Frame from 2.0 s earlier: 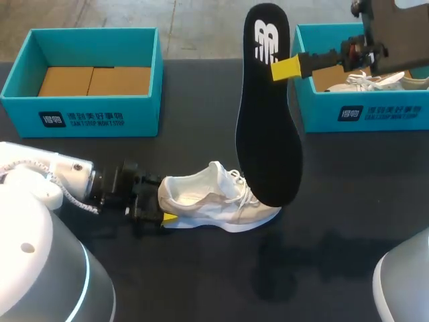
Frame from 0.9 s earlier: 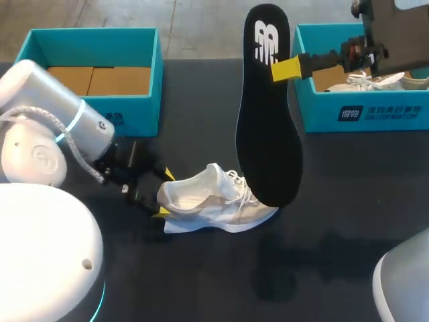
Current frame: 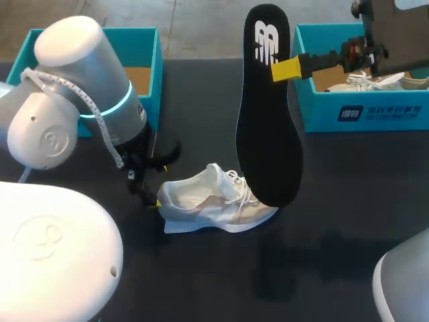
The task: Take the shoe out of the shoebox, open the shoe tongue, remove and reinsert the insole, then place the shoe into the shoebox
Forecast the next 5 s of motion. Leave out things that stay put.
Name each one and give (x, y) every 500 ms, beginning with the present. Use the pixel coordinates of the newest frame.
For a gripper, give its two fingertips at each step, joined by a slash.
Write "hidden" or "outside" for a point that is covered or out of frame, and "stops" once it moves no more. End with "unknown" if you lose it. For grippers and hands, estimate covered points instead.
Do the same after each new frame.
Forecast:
white and beige sneaker: (216, 202) (216, 202) (216, 202) (216, 202) (216, 202) (216, 202) (216, 202) (216, 202) (212, 199) (204, 194) (203, 192)
robot's left gripper: (161, 173)/(157, 205) (158, 172)/(155, 205) (157, 172)/(154, 206) (159, 169)/(156, 203) (171, 158)/(169, 192) (194, 155)/(194, 186) (207, 163)/(207, 192) (214, 170)/(213, 193) (213, 181)/(212, 186) (205, 173)/(201, 177) (207, 174)/(203, 178)

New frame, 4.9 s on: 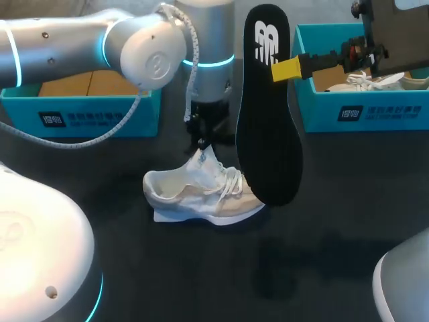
white and beige sneaker: (202, 191) (204, 193) (207, 194) (208, 195) (208, 195) (208, 193) (208, 186) (208, 177) (215, 172) (225, 172) (229, 175)
robot's left gripper: (208, 170)/(204, 174) (208, 177)/(205, 182) (208, 170)/(196, 188) (207, 168)/(194, 191) (204, 174)/(196, 190) (202, 181)/(202, 182) (202, 175)/(201, 176) (210, 160)/(209, 160) (213, 160)/(212, 159) (233, 161)/(231, 160) (240, 168)/(239, 168)

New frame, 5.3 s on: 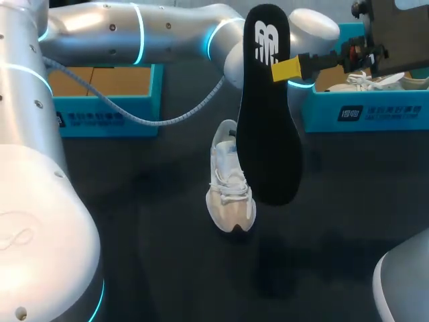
black and blue insole: (268, 109) (268, 109) (268, 109) (268, 109) (268, 109) (268, 109) (267, 98) (264, 82) (255, 75) (238, 83) (224, 86)
robot's left gripper: (246, 172)/(239, 170) (266, 150)/(235, 150) (258, 120)/(222, 126) (230, 93)/(192, 106) (189, 70)/(154, 91) (181, 69)/(152, 96) (154, 52)/(134, 85) (148, 44)/(139, 80) (162, 42)/(159, 79) (182, 49)/(183, 86) (196, 56)/(199, 91)
robot's right gripper: (273, 74)/(273, 74) (273, 74)/(273, 74) (273, 74)/(273, 74) (273, 74)/(273, 74) (273, 74)/(273, 74) (273, 74)/(273, 74) (273, 60)/(273, 60) (268, 37)/(268, 38) (256, 37)/(257, 38) (236, 48)/(236, 49) (223, 53)/(224, 54)

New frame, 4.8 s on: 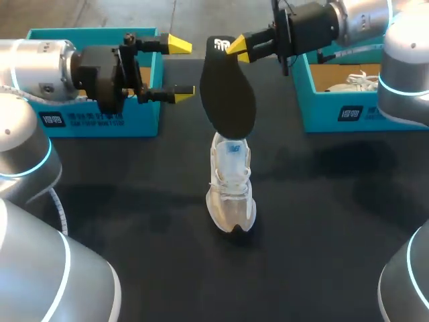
black and blue insole: (227, 87) (218, 84) (209, 79) (202, 77) (195, 76) (190, 76) (188, 77) (186, 77) (185, 74) (184, 73) (183, 78)
robot's left gripper: (191, 52)/(194, 89) (203, 63)/(205, 86) (209, 78)/(209, 80) (205, 76)/(205, 78) (194, 72)/(194, 75) (192, 73)/(192, 75) (191, 73)/(191, 76) (184, 72)/(184, 76) (185, 76)/(184, 79) (184, 72)/(184, 74) (186, 70)/(185, 70)
robot's right gripper: (227, 54)/(227, 55) (217, 52)/(217, 53) (211, 52)/(211, 53) (212, 45)/(217, 70) (244, 45)/(250, 81) (262, 43)/(267, 78) stops

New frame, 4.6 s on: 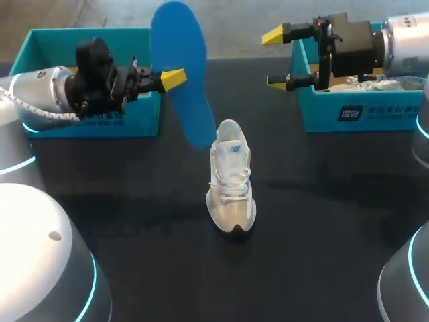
black and blue insole: (184, 73) (183, 79) (182, 84) (182, 90) (187, 91) (192, 92) (198, 93) stops
robot's left gripper: (184, 71)/(184, 73) (186, 69)/(185, 69) (182, 69)/(182, 68) (183, 71)/(182, 69) (188, 73)/(188, 71) (193, 76)/(193, 74) (200, 73)/(200, 71) (203, 74)/(203, 71) stops
robot's right gripper: (262, 43)/(267, 79) (262, 43)/(267, 79) (262, 43)/(267, 79) (262, 43)/(267, 79) (262, 43)/(267, 79) (246, 31)/(260, 67) (221, 13)/(249, 49) (195, 12)/(238, 40) (188, 20)/(238, 35) (184, 28)/(234, 35) (179, 32)/(230, 38)

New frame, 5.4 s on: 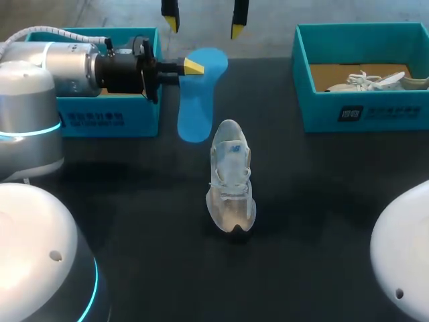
black and blue insole: (199, 93) (196, 93) (192, 94) (188, 94) (189, 91) (192, 91) (192, 89) (190, 87) (190, 88) (192, 75) (189, 56)
robot's left gripper: (203, 73)/(203, 71) (201, 75)/(201, 73) (196, 76)/(196, 73) (191, 74)/(191, 71) (191, 70)/(191, 67) (194, 70)/(194, 67) (195, 67)/(194, 65) (192, 66)/(192, 64) (192, 67)/(192, 65) (193, 61)/(193, 60) (190, 52)/(190, 53)
robot's right gripper: (179, 32)/(230, 37) (176, 26)/(226, 33) (194, 29)/(244, 43) (220, 34)/(265, 52) (230, 43)/(266, 67) (241, 44)/(265, 75) (251, 50)/(262, 84) (255, 57)/(259, 91) stops

